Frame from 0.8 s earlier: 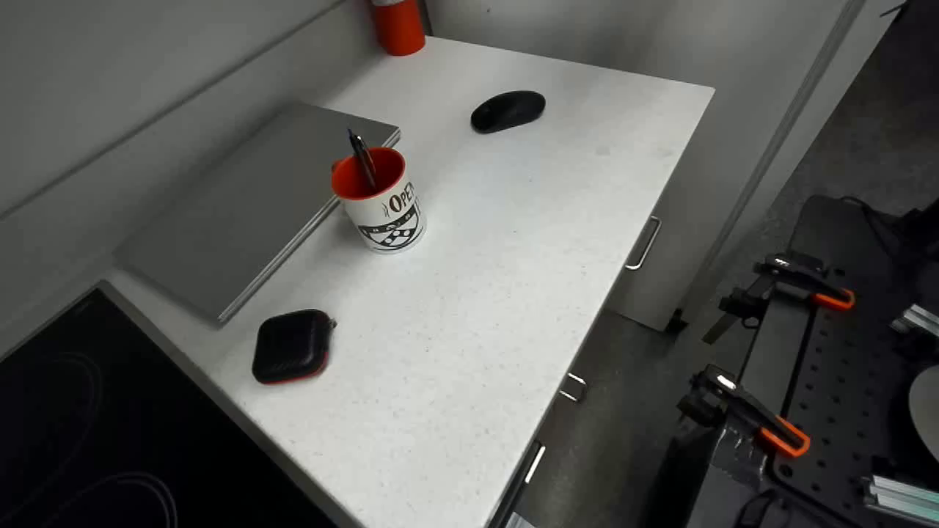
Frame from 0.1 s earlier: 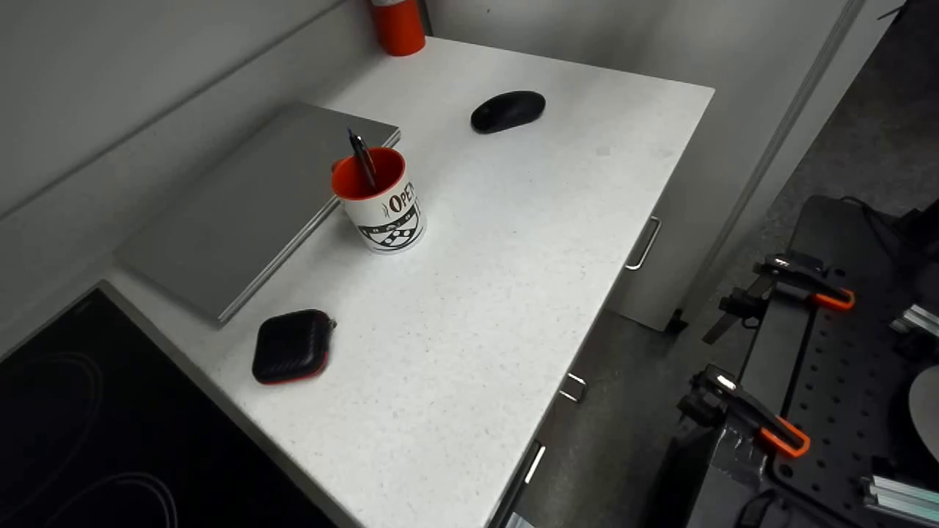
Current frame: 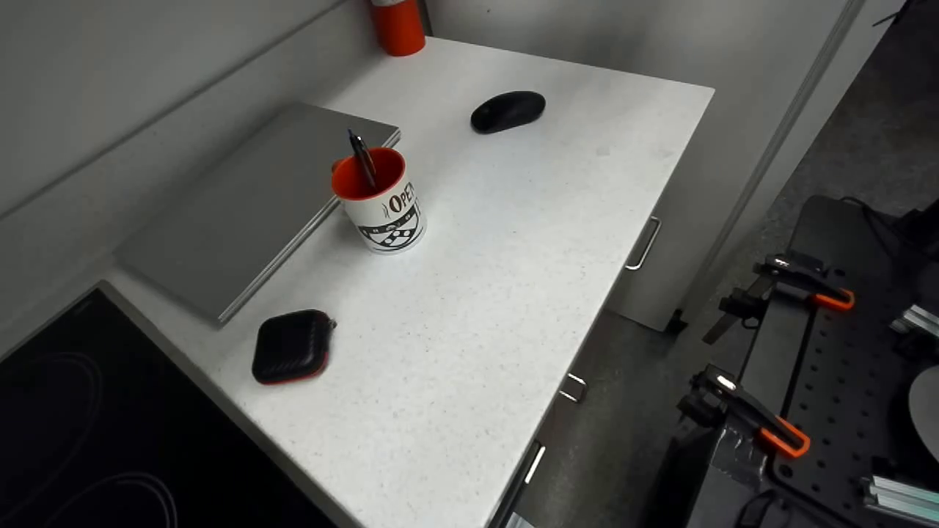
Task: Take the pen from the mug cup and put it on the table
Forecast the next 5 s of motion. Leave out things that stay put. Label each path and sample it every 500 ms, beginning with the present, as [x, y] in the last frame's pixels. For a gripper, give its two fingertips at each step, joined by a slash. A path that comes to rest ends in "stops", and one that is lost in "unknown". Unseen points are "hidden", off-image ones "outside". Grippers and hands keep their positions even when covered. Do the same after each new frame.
black pen: [371, 180] [371, 180] [371, 180] [371, 180] [371, 180] [371, 180] [371, 180] [371, 180] [371, 180] [359, 175] [346, 131]
gripper: outside [531, 46]/[469, 36] [523, 55]/[461, 45] [516, 59]/[453, 51] [444, 115]/[375, 112] [387, 114]/[314, 109] [366, 118]/[297, 115] [374, 135]/[310, 138] [358, 142]/[328, 144] [347, 132]/[340, 132] [339, 85]/[332, 85]

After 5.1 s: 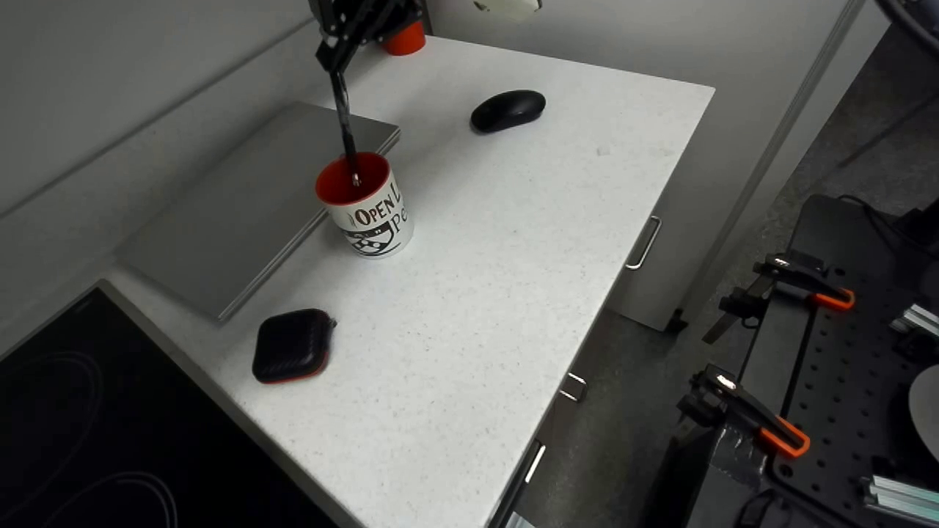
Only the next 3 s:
black pen: [345, 125] [365, 48] [443, 114] [478, 145] [476, 154] [463, 165] [462, 166]
gripper: [337, 69]/[329, 68] outside [434, 61]/[428, 61] [468, 105]/[462, 105] [461, 116]/[455, 117] [455, 106]/[426, 109] [455, 83]/[399, 85]

